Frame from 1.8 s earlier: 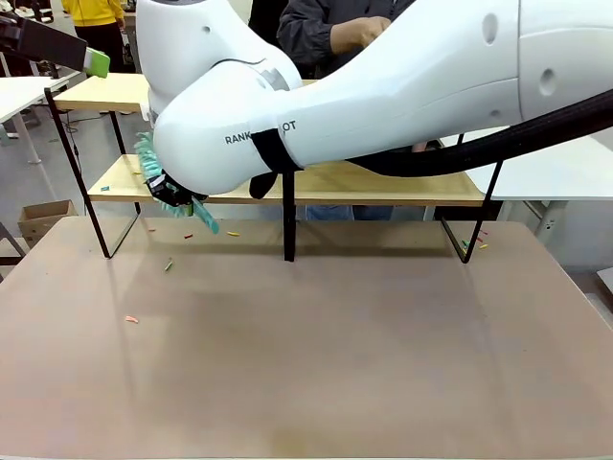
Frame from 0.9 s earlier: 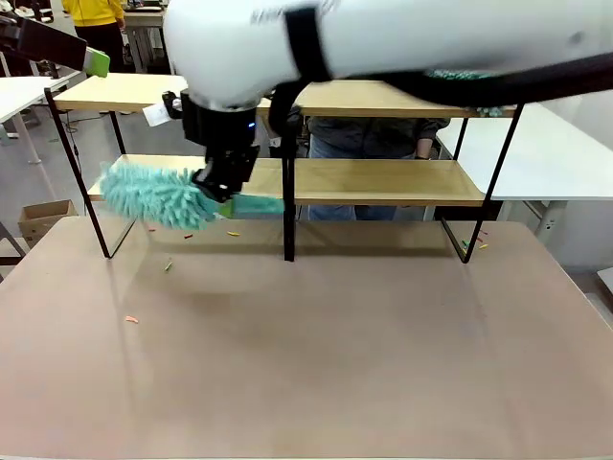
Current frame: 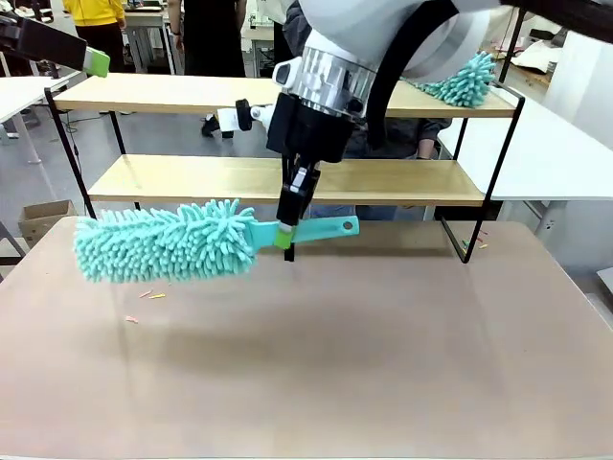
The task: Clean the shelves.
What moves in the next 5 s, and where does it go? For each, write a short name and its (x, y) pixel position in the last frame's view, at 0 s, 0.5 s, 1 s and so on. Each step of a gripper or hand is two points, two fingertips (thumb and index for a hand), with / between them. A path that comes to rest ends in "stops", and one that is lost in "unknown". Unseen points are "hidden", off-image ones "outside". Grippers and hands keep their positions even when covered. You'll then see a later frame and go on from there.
teal microfiber duster: (199, 241) (187, 273) (183, 279) (182, 281) (187, 295) (190, 299) (190, 298) (190, 298) (209, 272) (345, 225) (426, 185)
teal microfiber duster: (446, 73) (420, 75) (459, 71) (473, 64) (426, 70) hidden hidden (490, 29) hidden hidden hidden
red paper scrap: hidden (478, 94) hidden (481, 243) stops
right gripper: (282, 247)/(284, 240) (278, 274)/(280, 266) (275, 277)/(277, 270) (275, 280)/(277, 272) (289, 284)/(290, 276) (299, 282)/(300, 274) (299, 281)/(300, 273) (299, 282)/(300, 273) (314, 262)/(315, 253) (435, 242)/(436, 234) (508, 221)/(509, 212)

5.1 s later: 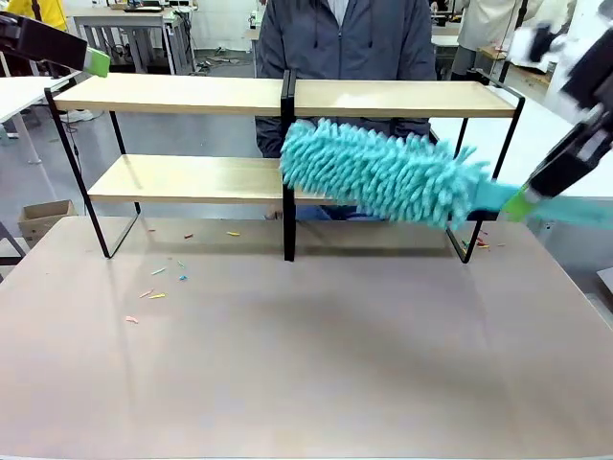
teal microfiber duster: (426, 179) hidden (601, 9) (601, 9) (592, 15) (550, 123) (483, 283) (445, 296) (454, 281) (455, 307) (456, 323)
teal microfiber duster: hidden (268, 201) (261, 178) (232, 195) (178, 199) (171, 199) (195, 202) (147, 202) (234, 187) hidden hidden
yellow paper scrap: (233, 234) (233, 234) (233, 234) hidden hidden hidden (130, 232) hidden (130, 232) stops
red paper scrap: (189, 236) (189, 236) (189, 236) (189, 236) (134, 237) (94, 239) stops
left gripper: (107, 67)/(103, 61) (107, 67)/(103, 61) (107, 67)/(103, 61) (107, 67)/(103, 61) (112, 73)/(108, 67) (81, 135)/(83, 121) (39, 249)/(49, 216) (61, 319)/(70, 266) (53, 321)/(62, 271) stops
right gripper: (508, 217)/(509, 207) outside outside outside outside outside outside (531, 311)/(532, 303) (540, 297)/(541, 288) (574, 270)/(586, 260) (605, 249)/(611, 238)
hand on the left: (275, 213)/(269, 218) (258, 166)/(250, 172) (249, 134)/(241, 141) (245, 148)/(236, 151) (216, 154)/(206, 157) (211, 156)/(199, 158) (224, 156)/(213, 158) (196, 155)/(185, 158) (253, 159)/(244, 162) (267, 194)/(259, 199) (274, 215)/(267, 220)
hand on the right: outside (384, 207)/(378, 216) (385, 190)/(383, 200) (388, 181)/(387, 191) (391, 178)/(390, 188) (391, 177)/(390, 188) (388, 179)/(387, 190) (387, 179)/(386, 190) (385, 183)/(384, 194) (385, 200)/(386, 209) (385, 212)/(389, 220)

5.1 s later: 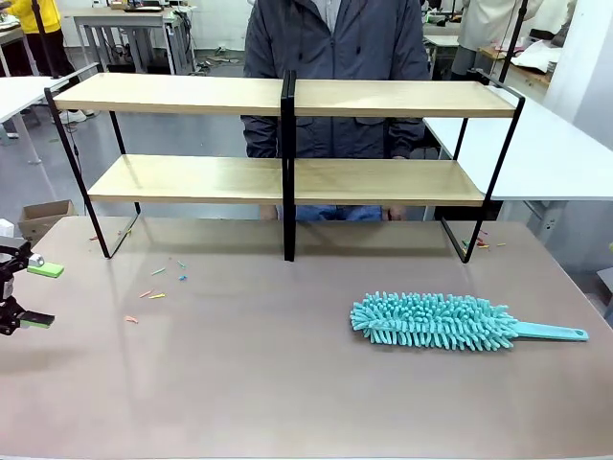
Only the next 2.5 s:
teal microfiber duster: hidden hidden hidden hidden (308, 215) (325, 215)
right gripper: (610, 247)/(611, 235) (601, 241)/(611, 228) (596, 241)/(611, 226) stops
hand on the left: (273, 215)/(266, 220) (275, 214)/(269, 219) (285, 214)/(280, 219) (306, 213)/(303, 219) (306, 211)/(303, 218) (317, 207)/(311, 211)
hand on the right: (385, 213)/(390, 220) (388, 210)/(389, 218) (386, 208)/(384, 217) (404, 210)/(400, 218) stops

